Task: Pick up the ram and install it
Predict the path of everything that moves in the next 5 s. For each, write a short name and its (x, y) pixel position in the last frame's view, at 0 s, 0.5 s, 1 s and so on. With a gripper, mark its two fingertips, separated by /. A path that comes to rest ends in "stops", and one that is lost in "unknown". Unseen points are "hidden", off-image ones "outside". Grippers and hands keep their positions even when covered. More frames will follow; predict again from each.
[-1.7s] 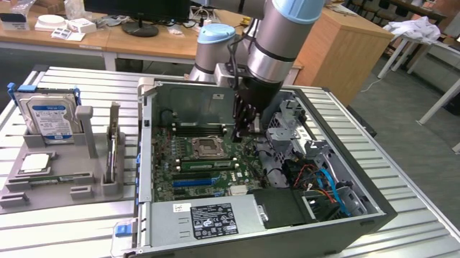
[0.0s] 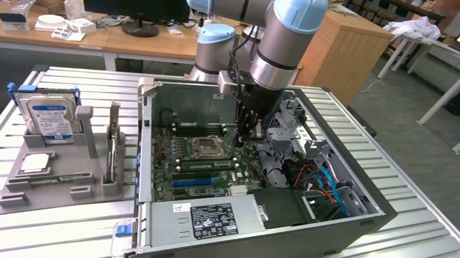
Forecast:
gripper: (237, 145)/(237, 146) (240, 145)/(240, 146) (239, 146)/(239, 147) (238, 149)/(238, 149) (237, 151)/(237, 152) (236, 154)/(236, 154) (236, 155)/(236, 155) (238, 155)/(238, 155) (237, 156)/(237, 156) stops

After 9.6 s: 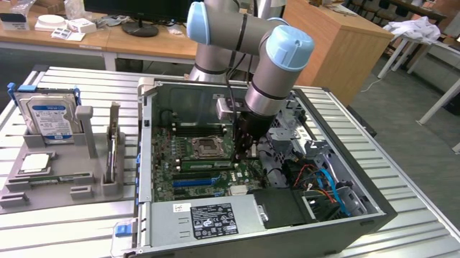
gripper: (234, 162)/(234, 162) (234, 162)/(234, 162) (235, 161)/(235, 162) (235, 160)/(235, 160) (236, 157)/(236, 157) (237, 155)/(237, 155) (237, 155)/(237, 155) (230, 155)/(230, 155) (221, 156)/(221, 156) (212, 156)/(212, 156) (203, 156)/(203, 156)

